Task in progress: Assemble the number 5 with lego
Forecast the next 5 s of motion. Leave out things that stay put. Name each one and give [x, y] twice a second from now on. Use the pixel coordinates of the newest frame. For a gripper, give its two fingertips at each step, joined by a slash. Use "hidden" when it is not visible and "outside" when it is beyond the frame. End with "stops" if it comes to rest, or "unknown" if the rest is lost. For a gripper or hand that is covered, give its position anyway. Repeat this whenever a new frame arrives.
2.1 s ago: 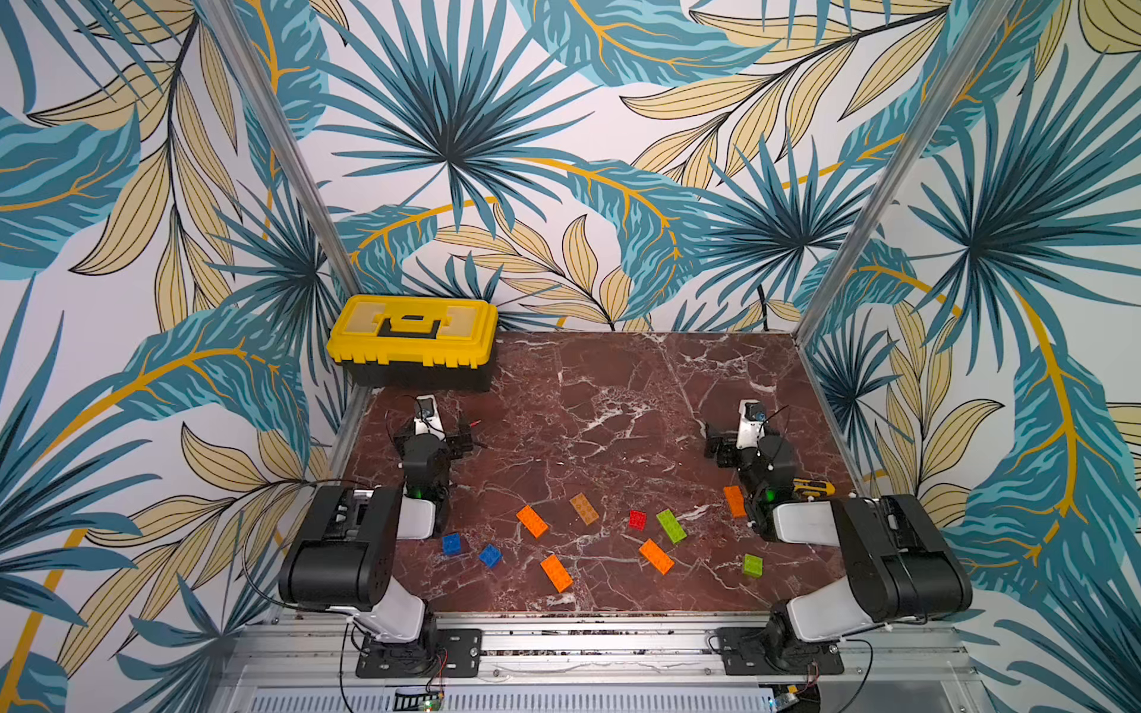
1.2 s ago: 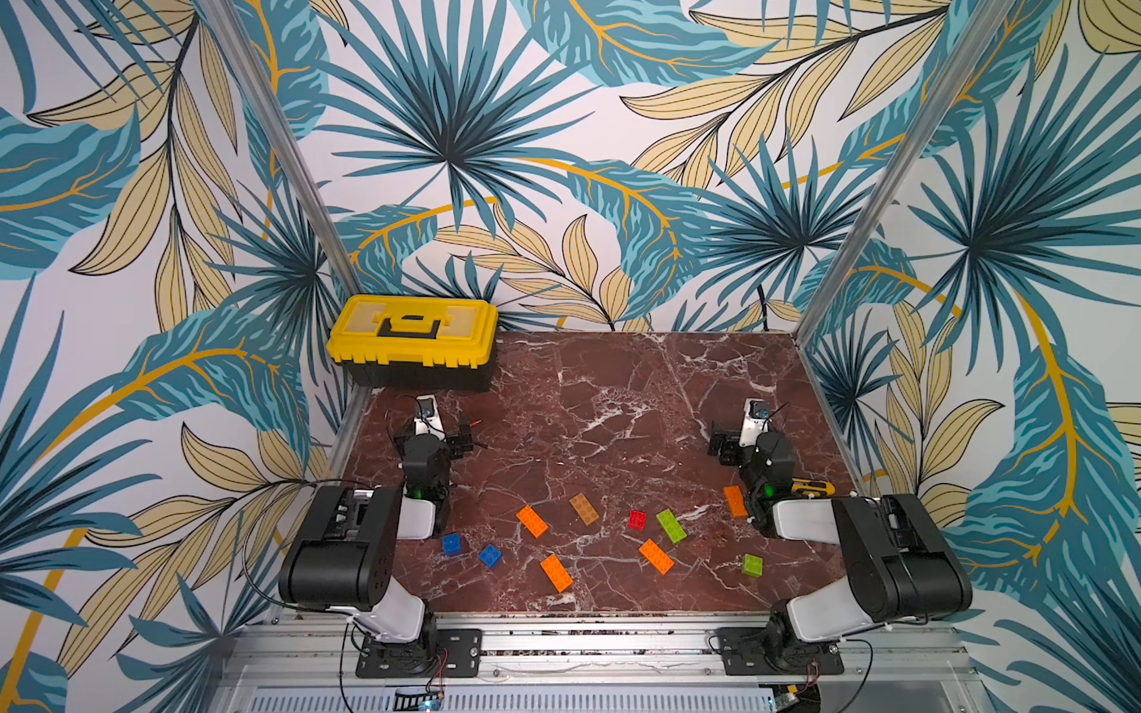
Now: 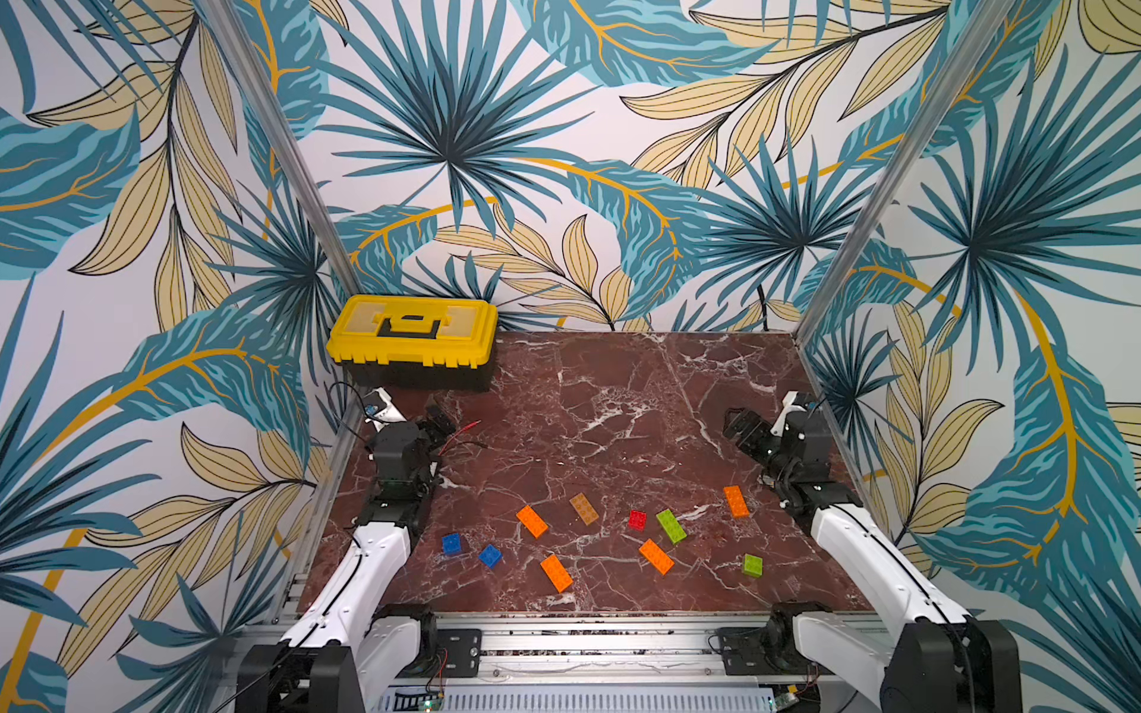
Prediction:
left gripper: [433, 410]/[455, 428] [505, 428]/[515, 447] [558, 478]/[560, 503] [573, 490]/[573, 518] [576, 490]/[574, 519] [590, 489]/[588, 520] [597, 485]/[596, 515] [599, 479]/[597, 508] [598, 474]/[596, 504] stops
right gripper: [724, 430]/[742, 410] [681, 442]/[702, 424] [653, 506]/[665, 481] [635, 523]/[649, 498] [625, 527]/[638, 502] [647, 536]/[659, 508] [642, 519]/[655, 492] [643, 513]/[650, 485] [639, 510]/[645, 482] stops

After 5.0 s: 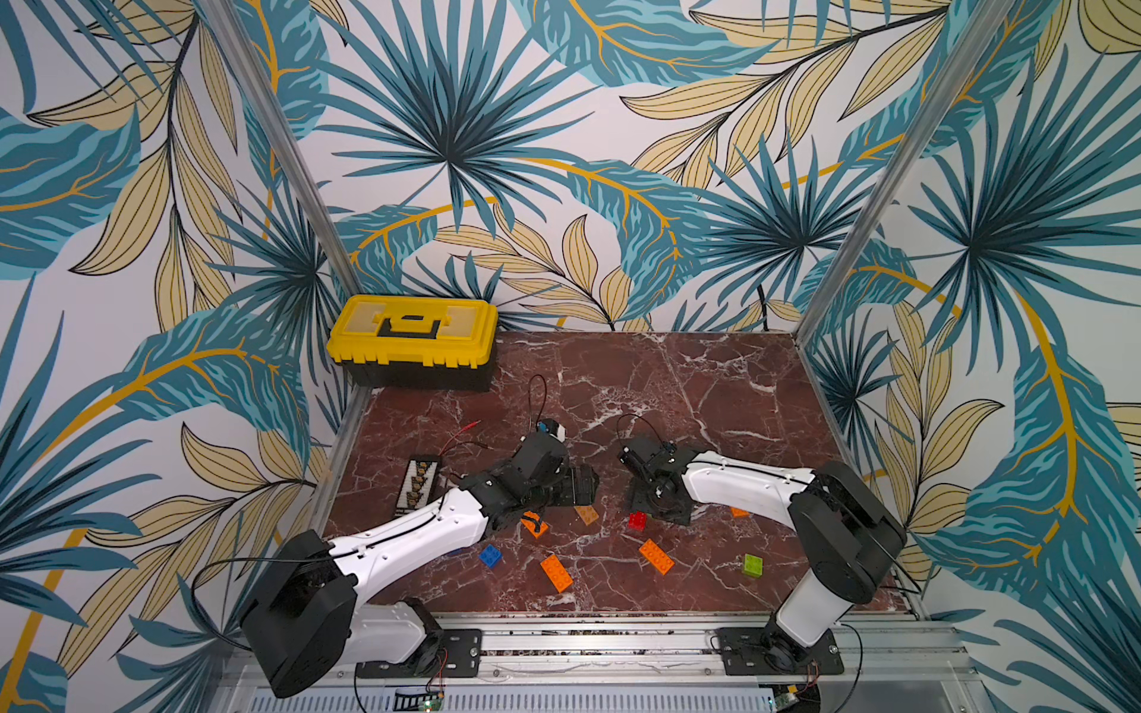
small red brick: [636, 520] [636, 520] [636, 520] [636, 520] [636, 521] [636, 523] [638, 523] [644, 519] [646, 508] [646, 494] [647, 480]
left gripper: [595, 469]/[594, 501] [591, 464]/[588, 496] [582, 462]/[580, 494] [579, 461]/[578, 493] [580, 460]/[578, 492] [581, 461]/[579, 493] [582, 462]/[580, 494] [586, 463]/[582, 495] [597, 464]/[593, 495] [610, 466]/[606, 494] [623, 467]/[620, 494]
right gripper: [636, 512]/[640, 487] [629, 500]/[633, 475] [619, 486]/[621, 462] [616, 482]/[618, 459] [619, 490]/[622, 468] [622, 505]/[627, 484] [625, 517]/[632, 497] [632, 515]/[637, 497] [635, 504]/[639, 485] [637, 489]/[640, 470] [640, 475]/[642, 454]

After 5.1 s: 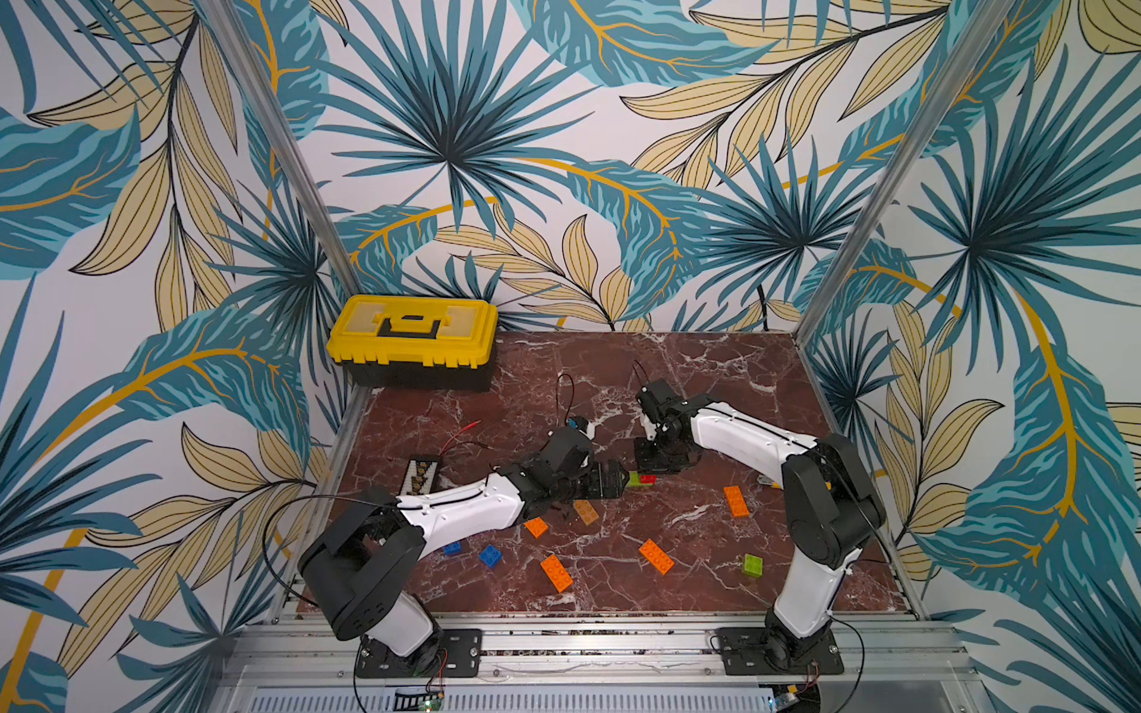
left gripper: [626, 467]/[622, 494] [626, 467]/[622, 494] [626, 467]/[622, 494] [626, 467]/[622, 494] [626, 467]/[622, 494] [626, 467]/[622, 494] [626, 466]/[622, 494] [624, 463]/[620, 493] [623, 460]/[620, 490] [620, 463]/[617, 494] [579, 464]/[578, 494]
right gripper: [640, 472]/[642, 451] [638, 471]/[640, 449] [638, 471]/[640, 449] [639, 471]/[640, 450] [639, 473]/[641, 452] [640, 476]/[642, 454] [641, 476]/[643, 455] [640, 475]/[642, 454] [654, 475]/[659, 452] [682, 490]/[690, 464] [635, 515]/[645, 487]

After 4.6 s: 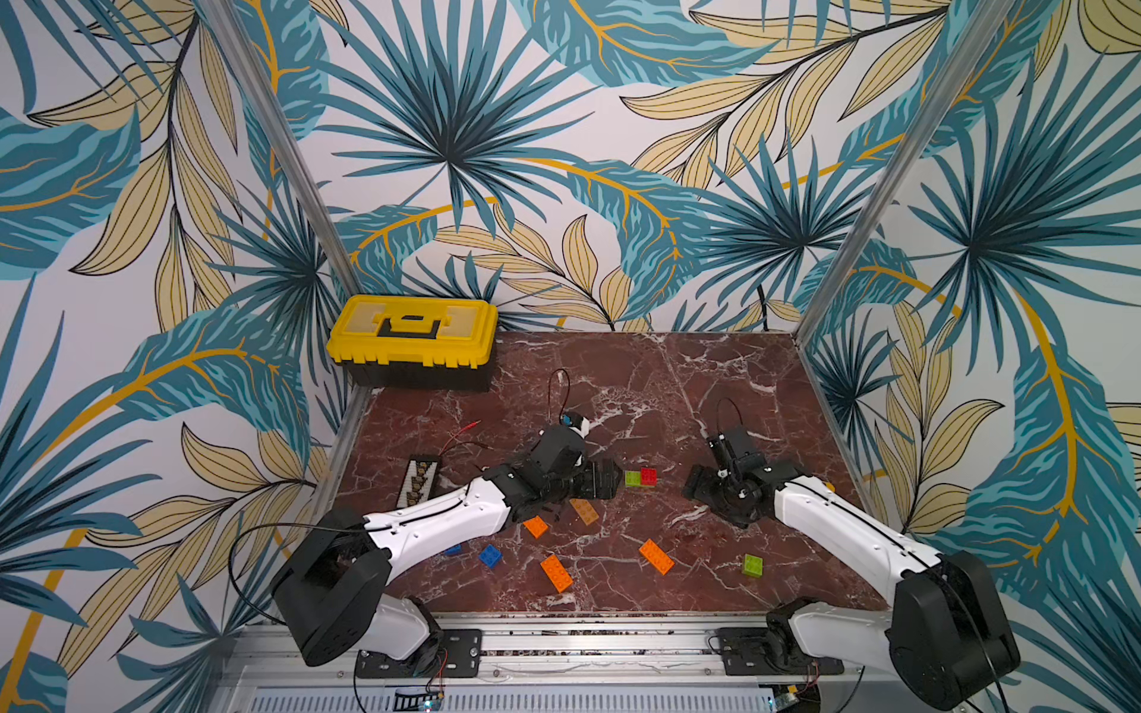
left gripper: [619, 465]/[615, 496] [569, 463]/[569, 494] [578, 464]/[576, 496] [585, 465]/[581, 497] [585, 465]/[582, 498] [587, 465]/[583, 499] [573, 464]/[571, 494] stops
right gripper: [686, 496]/[695, 469] [622, 520]/[633, 492] [625, 538]/[637, 510] [626, 552]/[638, 523] [618, 548]/[630, 520] [617, 544]/[628, 515] [622, 552]/[629, 529] [622, 551]/[629, 528] [626, 553]/[631, 530] [640, 544]/[644, 522] [639, 536]/[641, 514]

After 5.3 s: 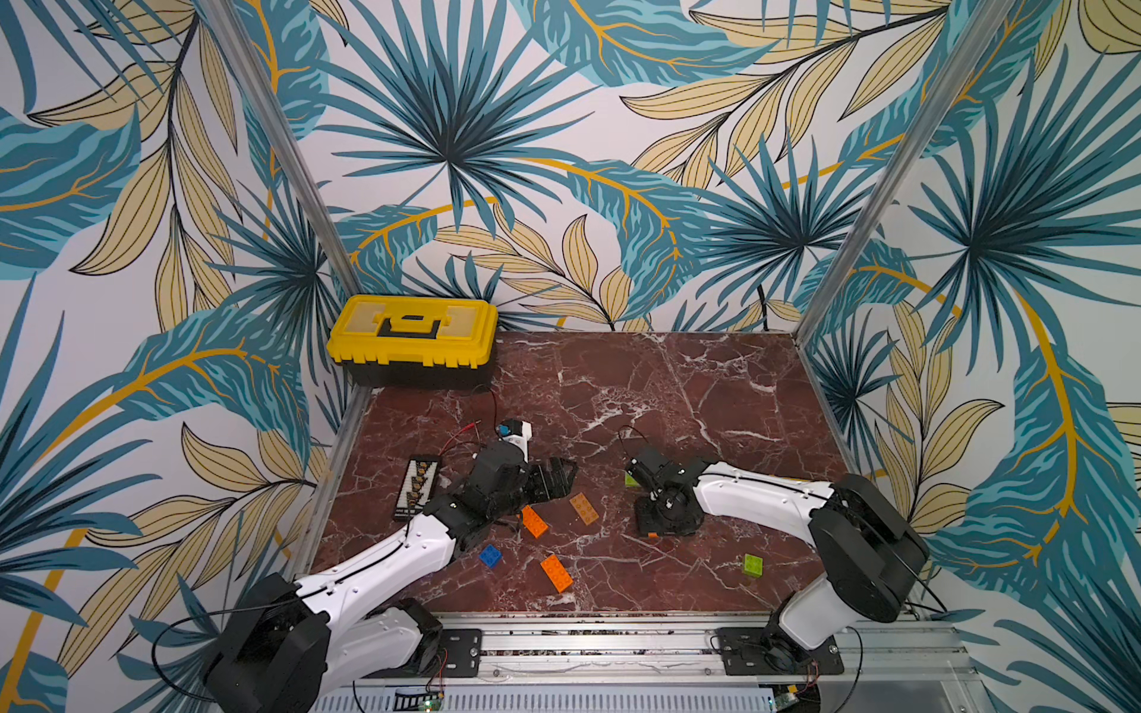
small lime green brick: [752, 565] [752, 565] [752, 565] [752, 565] [752, 565] [747, 564] [736, 559] [730, 557] [724, 554] [704, 545] [695, 539]
left gripper: [574, 460]/[570, 494] [583, 461]/[579, 494] [600, 462]/[591, 494] [636, 476]/[626, 508] [684, 496]/[666, 527] [678, 488]/[662, 519] [672, 470]/[657, 504] [662, 464]/[647, 498] [651, 458]/[638, 492] stops
right gripper: [638, 531]/[640, 510] [634, 527]/[636, 505] [640, 521]/[642, 495] [693, 509]/[699, 485] [731, 542]/[741, 521] [728, 558]/[740, 539] [723, 556]/[737, 542] [718, 554]/[731, 540] [713, 553]/[726, 538] [697, 540]/[708, 528] [685, 533]/[695, 523]

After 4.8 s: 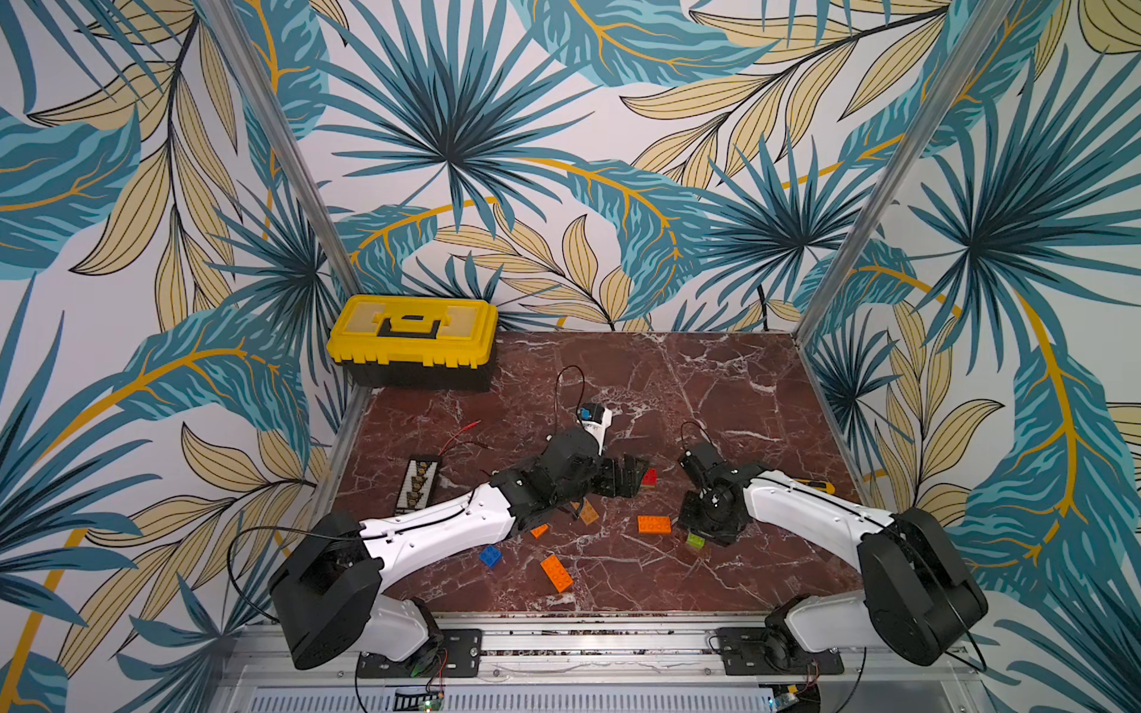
small lime green brick: [695, 538] [695, 540] [695, 540] [695, 539] [685, 527] [667, 521] [651, 522] stops
left gripper: [649, 462]/[635, 496] [649, 462]/[635, 496] [649, 462]/[635, 496] [649, 462]/[635, 497] [635, 466]/[624, 501] [613, 470]/[606, 503] [598, 470]/[594, 504] stops
right gripper: [685, 533]/[695, 522] [685, 535]/[695, 524] [685, 535]/[695, 524] [685, 533]/[695, 523] [675, 524]/[683, 511] [656, 520]/[663, 505] [641, 520]/[648, 506] stops

